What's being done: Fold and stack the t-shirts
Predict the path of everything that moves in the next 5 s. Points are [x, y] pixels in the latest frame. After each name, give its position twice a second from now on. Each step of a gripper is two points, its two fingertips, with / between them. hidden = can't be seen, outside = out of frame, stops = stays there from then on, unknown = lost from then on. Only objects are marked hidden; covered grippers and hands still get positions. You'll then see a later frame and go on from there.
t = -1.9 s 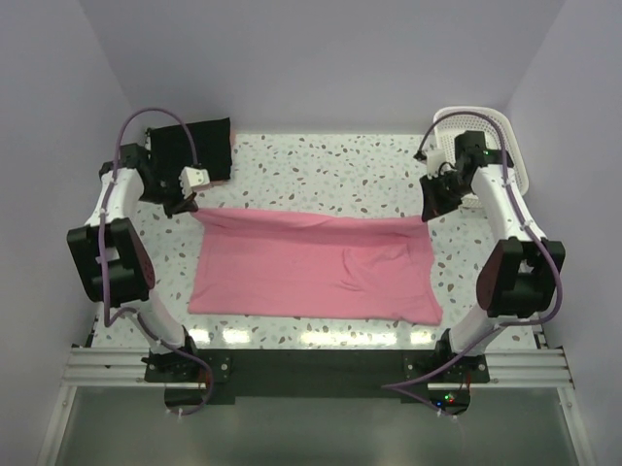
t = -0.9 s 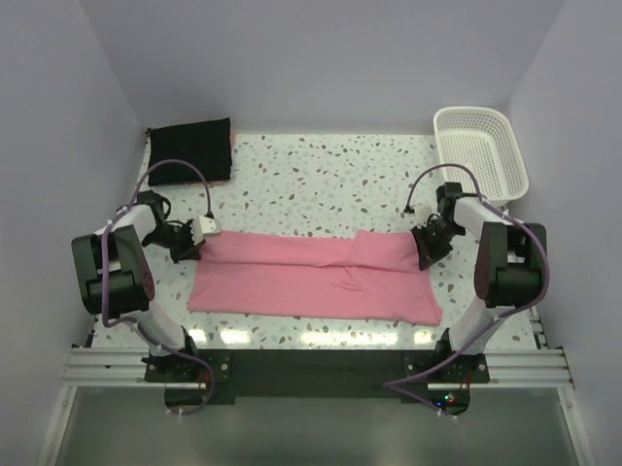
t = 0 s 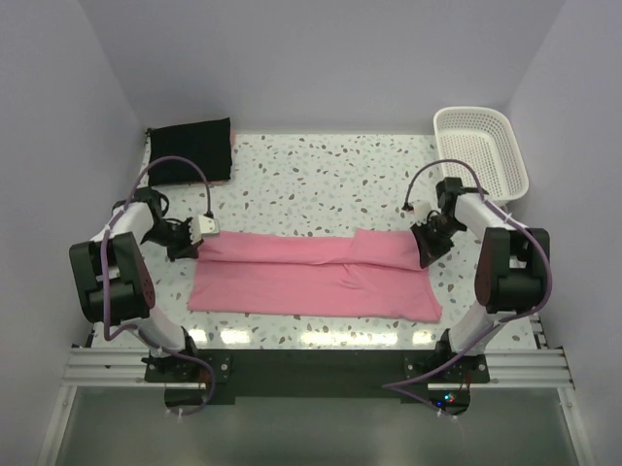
pink t-shirt: [316, 275] [317, 267] [316, 264] [315, 261] [315, 260] [315, 262] [316, 265] stops
robot's left gripper: [198, 256]/[198, 256] [199, 256]/[199, 256] [199, 248]/[199, 248] [196, 222]/[196, 222] [191, 214]/[191, 214] [190, 218]/[190, 218] [192, 241]/[192, 241] [195, 247]/[195, 247] [191, 245]/[191, 245] [194, 258]/[195, 262] [239, 195]/[243, 208]
robot's right gripper: [422, 266]/[422, 266] [420, 255]/[420, 255] [420, 230]/[420, 230] [421, 215]/[421, 215] [424, 212]/[424, 212] [426, 223]/[426, 223] [422, 248]/[422, 248] [421, 248]/[421, 248] [423, 237]/[423, 237] [424, 248]/[424, 247] [423, 225]/[432, 222]

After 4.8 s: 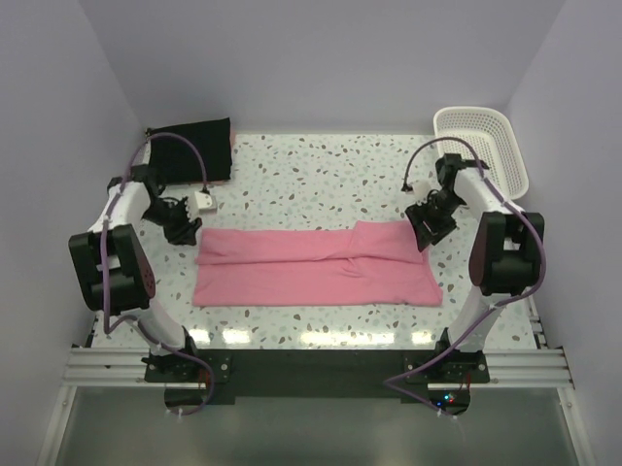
robot's left gripper: [196, 234]/[198, 243] [305, 192]/[309, 203] [340, 217]/[348, 222] [353, 219]/[362, 225] [360, 220]/[363, 222] [364, 222]/[364, 222] [366, 220]/[366, 220] [364, 258]/[364, 258] [362, 270]/[362, 270] [358, 283]/[358, 283] [357, 264]/[357, 264]
robot's right gripper: [420, 249]/[432, 244] [415, 225]/[422, 224] [412, 225]/[419, 224] [415, 225]/[423, 225] [414, 225]/[417, 225] [415, 223]/[415, 223] [418, 227]/[418, 227] [424, 254]/[424, 254] [426, 265]/[426, 265] [427, 279]/[427, 279] [425, 262]/[425, 262]

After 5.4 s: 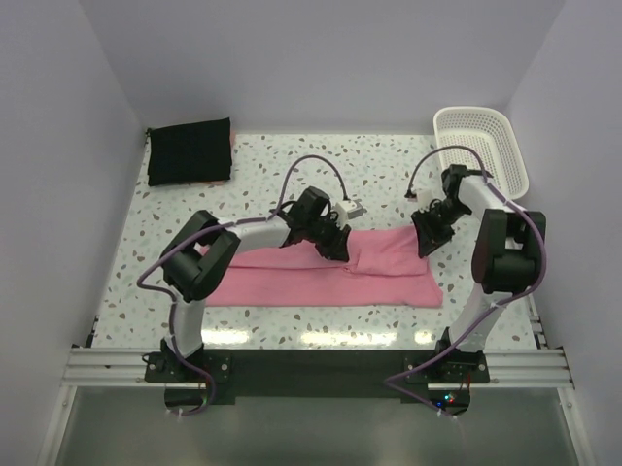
pink t-shirt: [319, 267] [319, 268] [319, 268] [304, 255] [296, 240] [316, 244] [342, 254] [341, 250] [340, 239] stops
robot's left gripper: [347, 257]/[348, 259] [262, 229]/[265, 232] [225, 270]/[226, 272] [226, 265]/[228, 268] [262, 266]/[263, 269] [318, 287]/[318, 289] [334, 250]/[335, 255] [282, 227]/[284, 229] [289, 193]/[292, 195] [322, 195]/[324, 196] [312, 195]/[312, 195]
robot's right gripper: [420, 255]/[423, 254] [409, 242]/[416, 239] [393, 260]/[398, 257] [381, 232]/[386, 228] [353, 180]/[363, 163] [387, 166]/[406, 152] [387, 212]/[392, 209] [364, 213]/[368, 210] [366, 203]/[370, 199] [372, 204]/[376, 200] [372, 203]/[376, 200]

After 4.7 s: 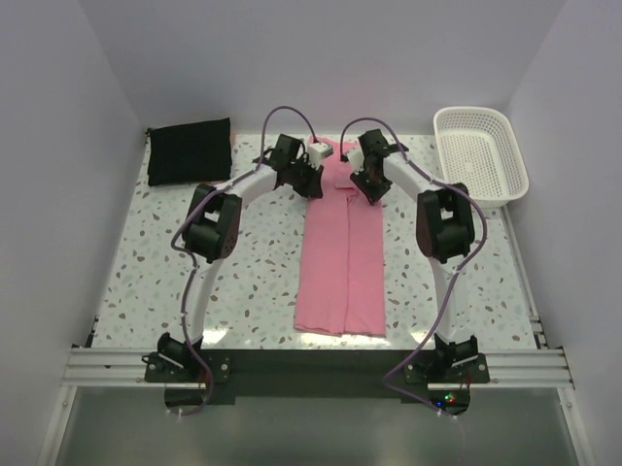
pink t-shirt: [341, 239] [341, 238] [341, 235] [341, 234] [341, 234] [341, 234] [341, 234] [340, 234] [340, 234] [339, 219] [339, 207]
robot's left gripper: [321, 195]/[321, 196] [310, 194]/[311, 194] [297, 184]/[306, 193] [293, 197]/[296, 237] [305, 319]/[294, 341] [311, 315]/[305, 331] [309, 319]/[303, 331] [310, 322]/[306, 329] [306, 326]/[306, 326] [310, 280]/[310, 280] [312, 224]/[312, 224]
robot's right gripper: [372, 204]/[376, 200] [370, 201]/[375, 198] [357, 199]/[374, 186] [371, 218]/[380, 180] [393, 333]/[384, 316] [386, 335]/[379, 324] [382, 334]/[375, 325] [378, 331]/[373, 323] [372, 320]/[372, 320] [362, 287]/[362, 287] [362, 234]/[362, 234]

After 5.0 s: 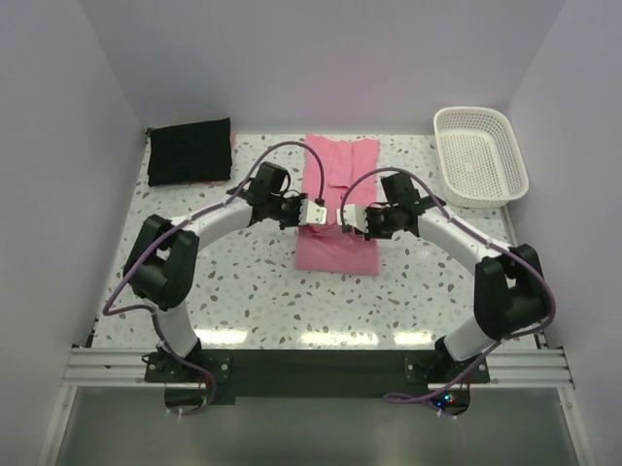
pink t-shirt: [339, 206] [339, 200] [339, 197] [339, 197] [339, 197] [339, 197] [339, 197] [339, 197] [339, 197] [338, 195] [336, 191]
robot's left gripper: [312, 221]/[312, 221] [316, 199]/[316, 199] [316, 195]/[316, 195] [316, 195]/[316, 195] [299, 170]/[302, 183] [319, 209]/[321, 219] [327, 241]/[331, 242] [313, 243]/[317, 242] [303, 223]/[305, 237] [310, 244]/[308, 255] [304, 247]/[304, 247]
robot's right gripper: [362, 232]/[362, 232] [362, 202]/[362, 202] [361, 200]/[361, 200] [363, 200]/[363, 200] [369, 198]/[369, 185] [357, 224]/[359, 217] [345, 256]/[350, 256] [360, 255]/[364, 258] [374, 240]/[377, 230] [373, 258]/[373, 247] [369, 241]/[369, 241]

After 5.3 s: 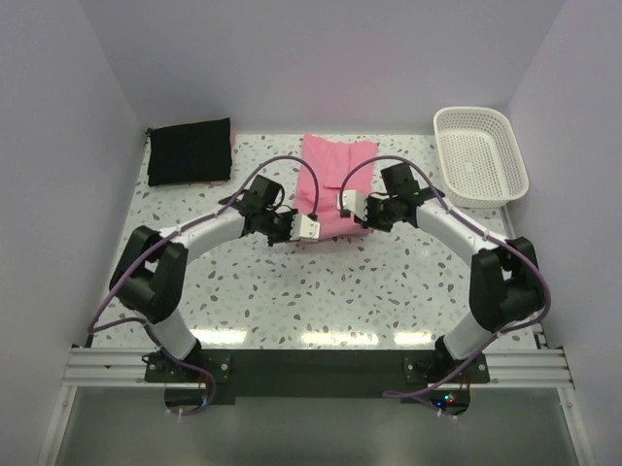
pink t-shirt: [334, 189] [333, 241] [335, 249] [331, 264] [323, 284] [317, 296] stops
robot's left gripper: [299, 240]/[299, 240] [294, 284]/[294, 284] [300, 223]/[300, 223] [297, 239]/[297, 239] [289, 246]/[288, 256] [319, 253]/[317, 264] [318, 264]/[316, 272] [314, 262]/[313, 272] [314, 260]/[313, 272] [313, 269]/[313, 269] [315, 271]/[315, 271]
robot's right gripper: [365, 224]/[365, 224] [380, 270]/[380, 270] [368, 222]/[368, 222] [363, 239]/[363, 239] [360, 261]/[362, 252] [331, 241]/[333, 241] [326, 244]/[328, 244] [322, 250]/[324, 250] [321, 250]/[322, 249] [320, 255]/[321, 255] [319, 262]/[320, 261]

